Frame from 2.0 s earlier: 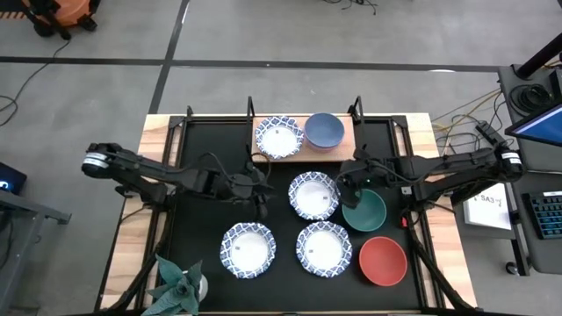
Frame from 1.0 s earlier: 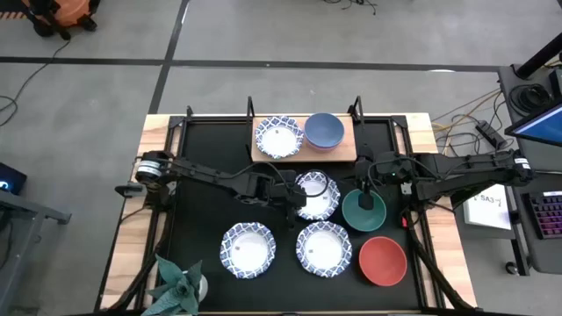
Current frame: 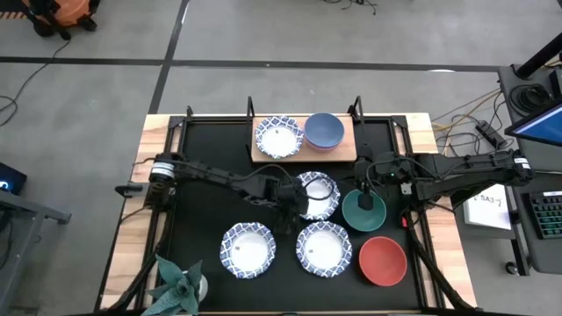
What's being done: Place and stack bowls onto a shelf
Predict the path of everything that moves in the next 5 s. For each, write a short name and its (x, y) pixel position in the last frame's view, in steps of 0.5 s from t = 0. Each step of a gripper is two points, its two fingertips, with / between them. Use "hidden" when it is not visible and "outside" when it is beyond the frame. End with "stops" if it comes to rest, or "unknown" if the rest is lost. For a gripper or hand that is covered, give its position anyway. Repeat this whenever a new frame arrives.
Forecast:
blue and white patterned bowl: (313, 196) (310, 195) (307, 194) (301, 194) (286, 136) (283, 135) stops
left gripper: (298, 211)/(299, 198) (297, 207)/(298, 200) (296, 205)/(298, 201) (289, 198)/(291, 195) (272, 147)/(273, 144) (270, 147)/(271, 144) (268, 149)/(269, 143) (269, 153)/(268, 143) stops

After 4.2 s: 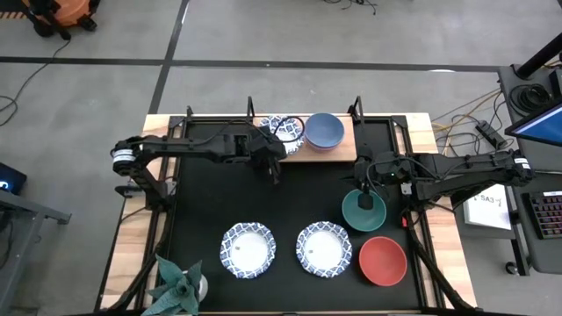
green bowl: (364, 210) (364, 210) (364, 210) (364, 210) (364, 210) (364, 210) (364, 209) (362, 204) (361, 199) (342, 193) (313, 186)
left gripper: (270, 158)/(268, 145) (269, 156)/(267, 144) (269, 154)/(267, 142) (269, 153)/(266, 141) (270, 188)/(269, 175) (266, 199)/(266, 191) (250, 183)/(250, 176) (250, 183)/(250, 177) (249, 183)/(249, 177) (251, 183)/(251, 177) (254, 183)/(254, 177)
right gripper: (342, 181)/(342, 177) (341, 181)/(341, 177) (341, 181)/(341, 177) (341, 181)/(341, 177) (339, 182)/(339, 177) (342, 195)/(343, 187) (346, 207)/(350, 197) (347, 209)/(350, 201) (347, 211)/(350, 206) (337, 207)/(339, 202) (318, 199)/(319, 194)

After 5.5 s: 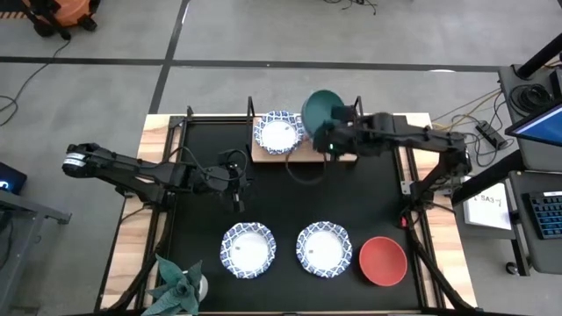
green bowl: (323, 113) hidden hidden (325, 128) stops
left gripper: (255, 183)/(255, 177) (255, 183)/(255, 177) (255, 183)/(255, 177) (255, 183)/(255, 177) (255, 183)/(255, 177) (255, 183)/(255, 177) (255, 183)/(255, 177) (257, 183)/(257, 177) (260, 195)/(260, 187) (256, 206)/(260, 197) (239, 231)/(248, 218)
right gripper: (323, 133)/(324, 128) (325, 141)/(325, 136) (325, 143)/(325, 138) (326, 143)/(327, 133) (324, 145)/(326, 134) (325, 146)/(325, 134) (328, 150)/(327, 138) (328, 156)/(325, 147) (333, 167)/(333, 162) (344, 166)/(344, 162) (348, 168)/(348, 164)

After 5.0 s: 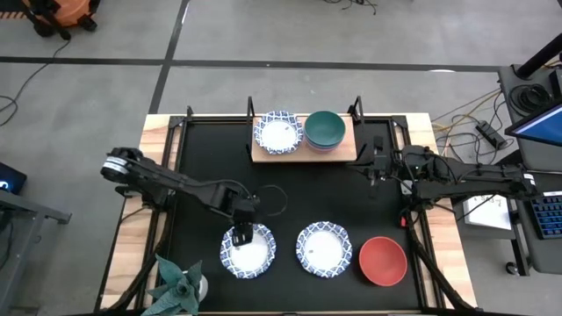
blue and white patterned bowl: (248, 250) (248, 250) (263, 228) (275, 166) (278, 129) (277, 127) (277, 130) stops
left gripper: (239, 231)/(248, 218) (240, 233)/(242, 228) (254, 212)/(257, 208) (263, 154)/(264, 150) (263, 120)/(263, 116) (262, 120)/(261, 115) (263, 123)/(259, 116) (263, 127)/(257, 117) (262, 136)/(257, 125) (262, 148)/(259, 136) (264, 150)/(261, 138)

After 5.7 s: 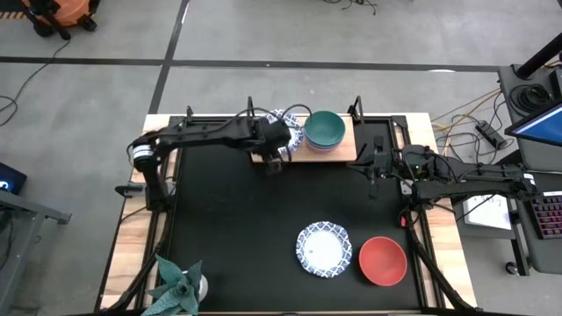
red bowl: (383, 261) (383, 261) (383, 261) (383, 261) (383, 261) (380, 260) (367, 259) (316, 158) (323, 124) (323, 115) (326, 122)
left gripper: (266, 151)/(263, 140) (267, 181)/(266, 169) (255, 204)/(255, 191) stops
right gripper: (347, 167)/(347, 163) (346, 178)/(346, 171) (345, 194)/(345, 184) (359, 221)/(356, 210) (372, 248)/(366, 235) (374, 245)/(372, 239) (370, 241)/(369, 236) (333, 146)/(335, 140) (338, 117)/(342, 114) (338, 110)/(342, 106) (340, 115)/(345, 111)

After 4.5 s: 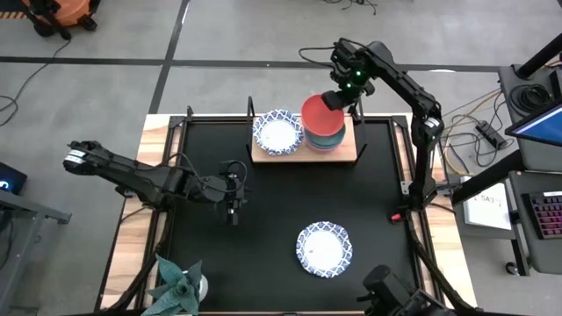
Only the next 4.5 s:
left gripper: (251, 202)/(258, 191) (251, 202)/(258, 191) (251, 202)/(258, 191) (251, 202)/(258, 191) (251, 202)/(258, 191) (251, 202)/(258, 191) (251, 202)/(258, 191) (251, 202)/(258, 191) (257, 201)/(262, 191) (263, 201)/(266, 190)
right gripper: (338, 110)/(342, 106) (340, 115)/(345, 111) (339, 115)/(350, 109) (339, 115)/(350, 109) (336, 116)/(347, 110) (333, 116)/(344, 112) (328, 121)/(339, 116) (320, 131)/(330, 126) (321, 152)/(329, 146) (323, 172)/(327, 166)

